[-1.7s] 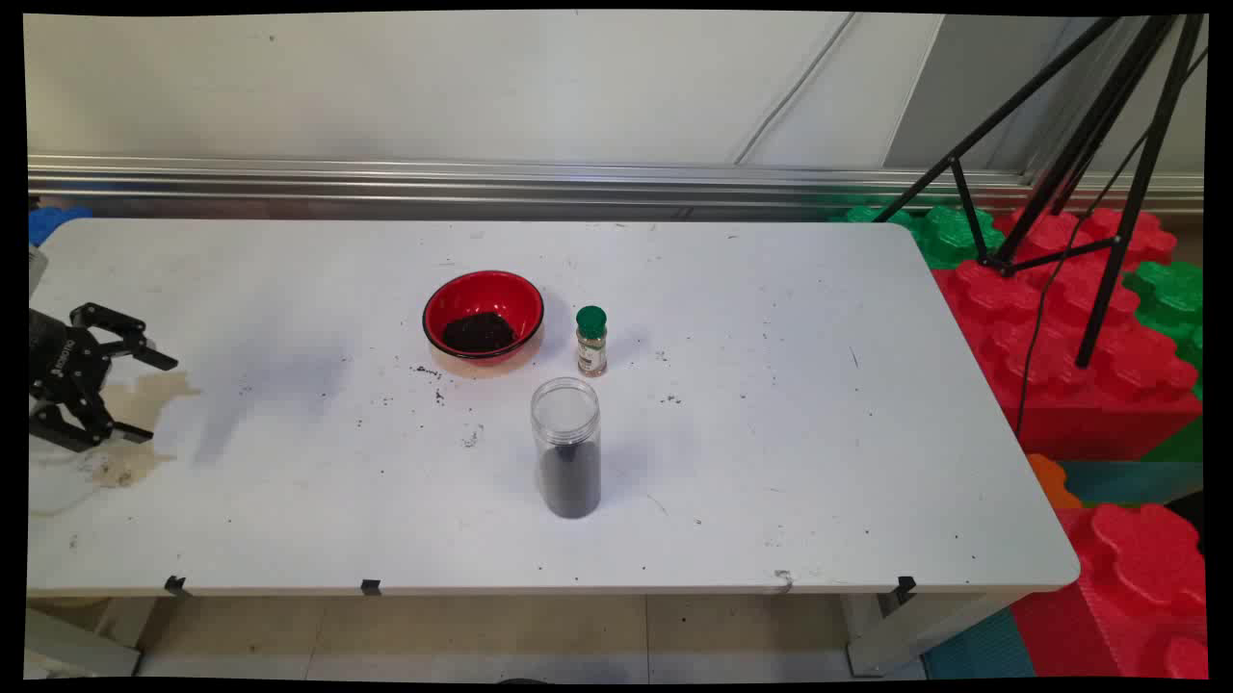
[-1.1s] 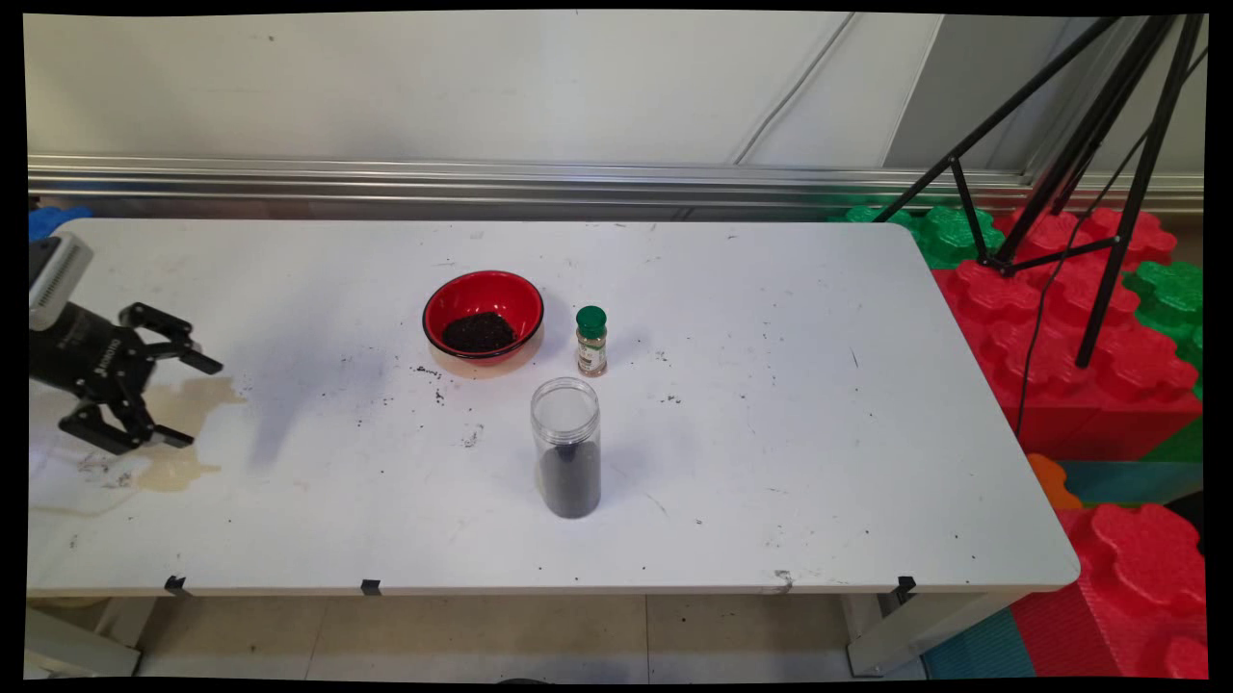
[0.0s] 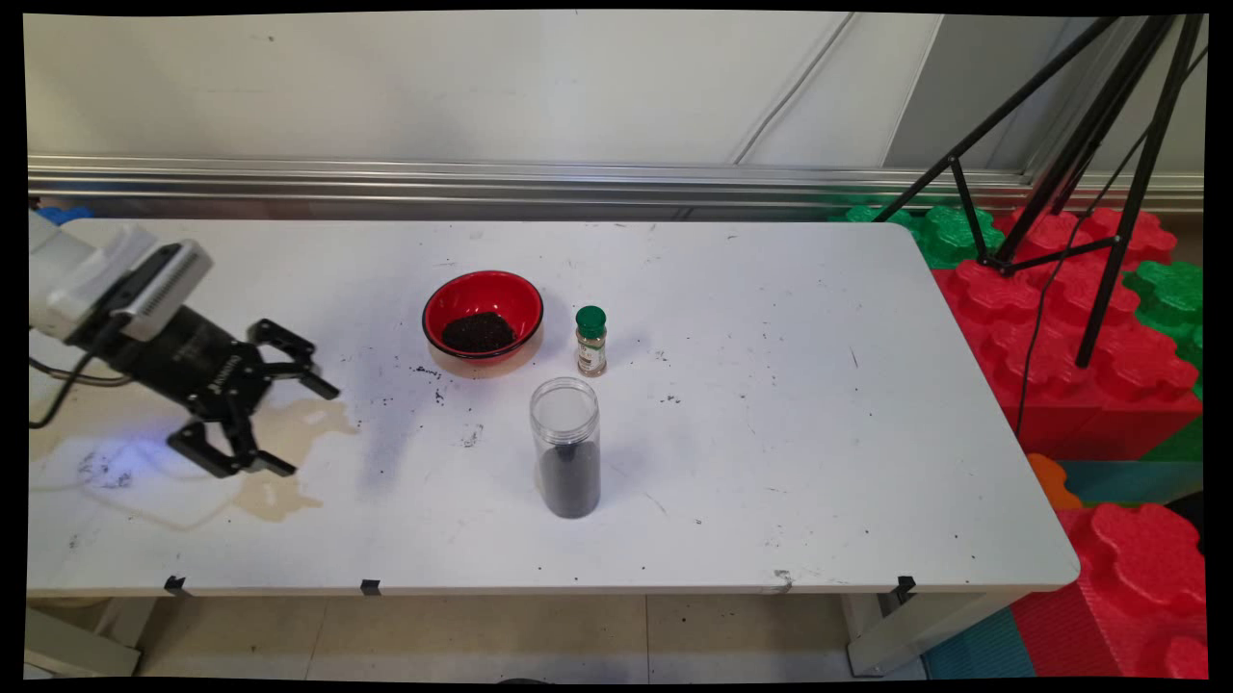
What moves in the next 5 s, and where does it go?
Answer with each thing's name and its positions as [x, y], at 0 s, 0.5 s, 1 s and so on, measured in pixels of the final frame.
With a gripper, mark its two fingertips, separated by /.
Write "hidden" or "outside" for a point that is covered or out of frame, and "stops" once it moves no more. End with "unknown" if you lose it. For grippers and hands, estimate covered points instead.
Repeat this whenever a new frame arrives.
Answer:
black two-finger robot gripper: [337, 397]/[295, 472] [402, 400]/[363, 475] [464, 405]/[430, 480] [506, 409]/[478, 484] [539, 413]/[514, 488] [560, 417]/[537, 491] [570, 422]/[549, 496] [576, 423]/[557, 498] [579, 420]/[564, 494] stops

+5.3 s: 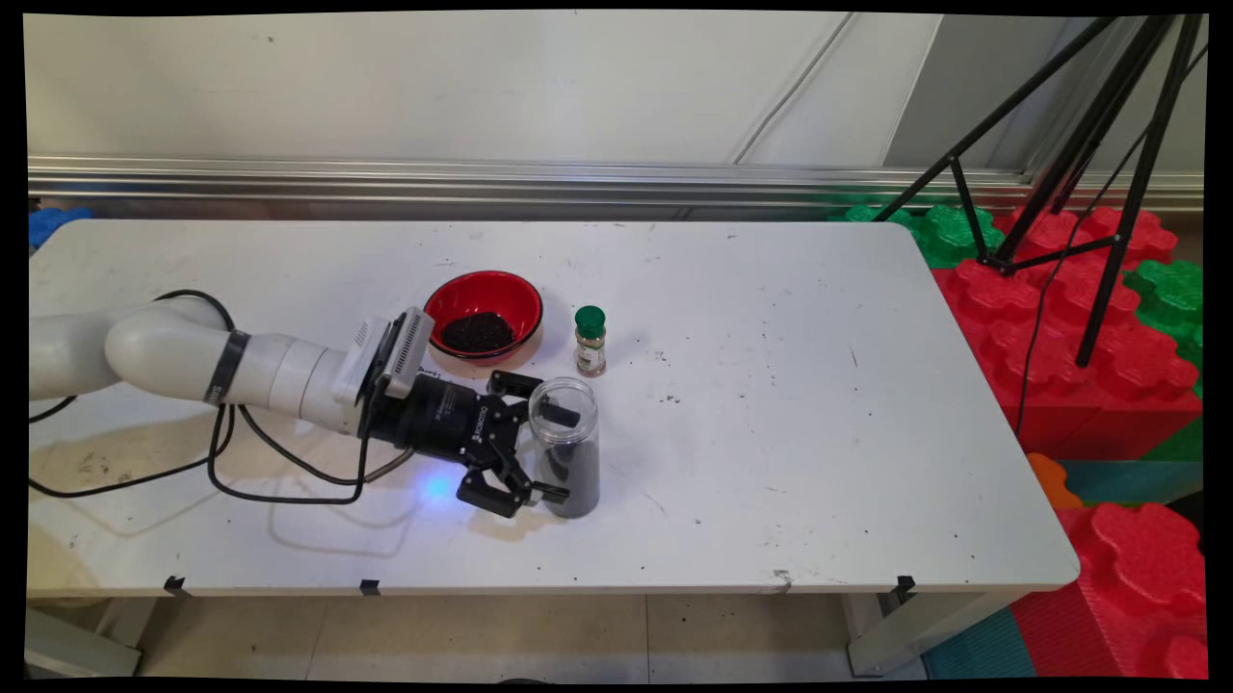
clear plastic jar with dark grains: [566, 449] [566, 449] [567, 442] [568, 435] [562, 400] [549, 340] [537, 281] [525, 239] [512, 206] [497, 197] [482, 206]
black two-finger robot gripper: [578, 422]/[568, 497] [578, 422]/[568, 497] [577, 418]/[573, 485] [576, 414]/[578, 472] [569, 381]/[574, 434] [556, 323]/[563, 374] [543, 266]/[552, 314] [531, 225]/[537, 273] [518, 193]/[520, 241] [501, 183]/[499, 231] [489, 186]/[487, 235]

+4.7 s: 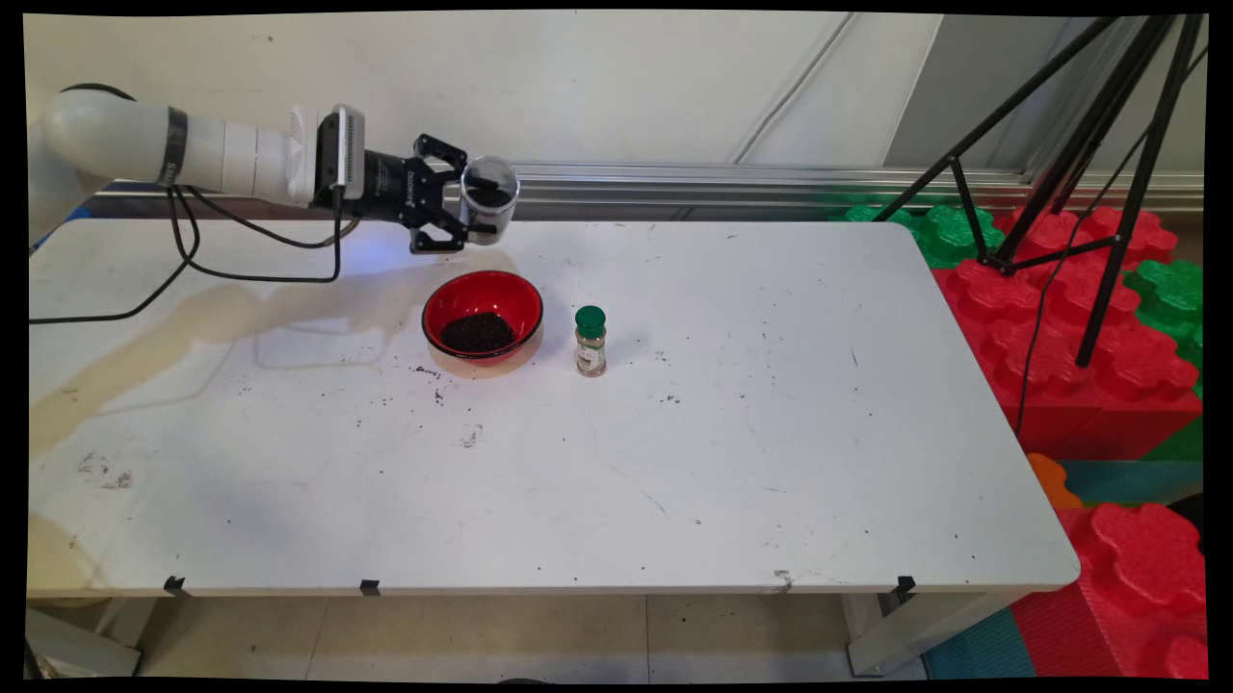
clear plastic jar with dark grains: [487, 200] [478, 211] [474, 223] [470, 227] [467, 231] [466, 234] [465, 232] [464, 227] [464, 222] stops
black two-finger robot gripper: [493, 183]/[491, 231] [485, 189]/[483, 239] [484, 200]/[480, 246] [482, 205]/[477, 246] [482, 213]/[475, 248] [482, 217]/[474, 247] [483, 218]/[474, 244] [484, 214]/[474, 237] [485, 210]/[475, 230] stops

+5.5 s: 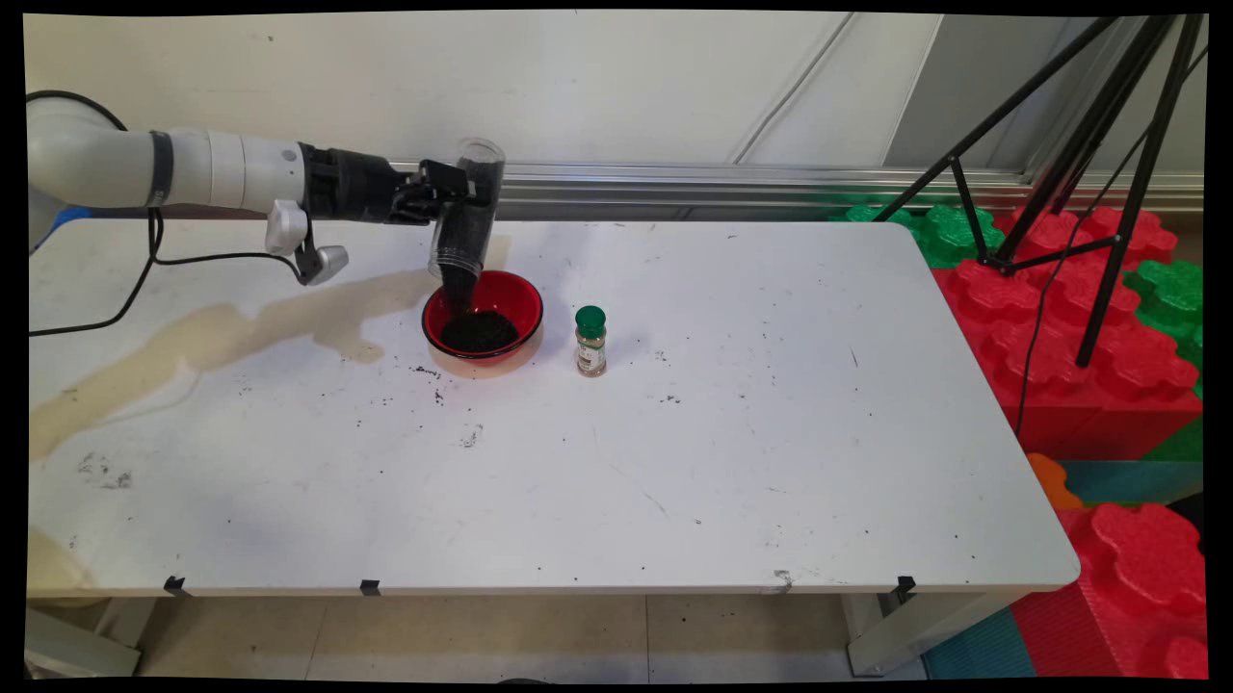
black two-finger robot gripper: [487, 202]/[480, 214] [489, 204]/[482, 218] [489, 206]/[482, 225] [488, 206]/[480, 230] [486, 205]/[478, 234] [482, 203]/[473, 239] [477, 200]/[467, 242] [471, 197]/[463, 243] stops

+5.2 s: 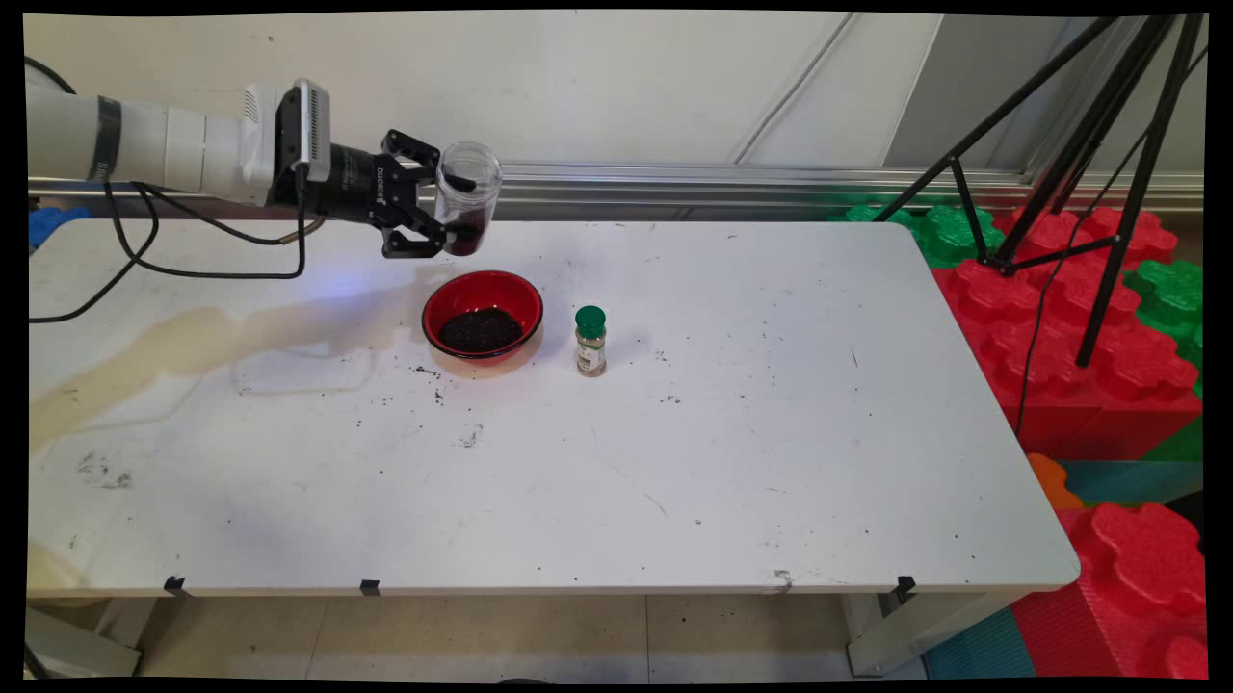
clear plastic jar with dark grains: [466, 198] [470, 204] [476, 231] [481, 273] [493, 324] [511, 365] [508, 387] [486, 394] [463, 401] [443, 407] [423, 411]
black two-finger robot gripper: [472, 187]/[468, 235] [476, 194]/[475, 244] [484, 218]/[487, 266] [489, 257]/[495, 307] [498, 307]/[504, 361] [515, 346]/[521, 400] [512, 367]/[517, 421] [490, 374]/[494, 428] [467, 380]/[471, 434] [448, 384]/[451, 438] [430, 388]/[432, 440]

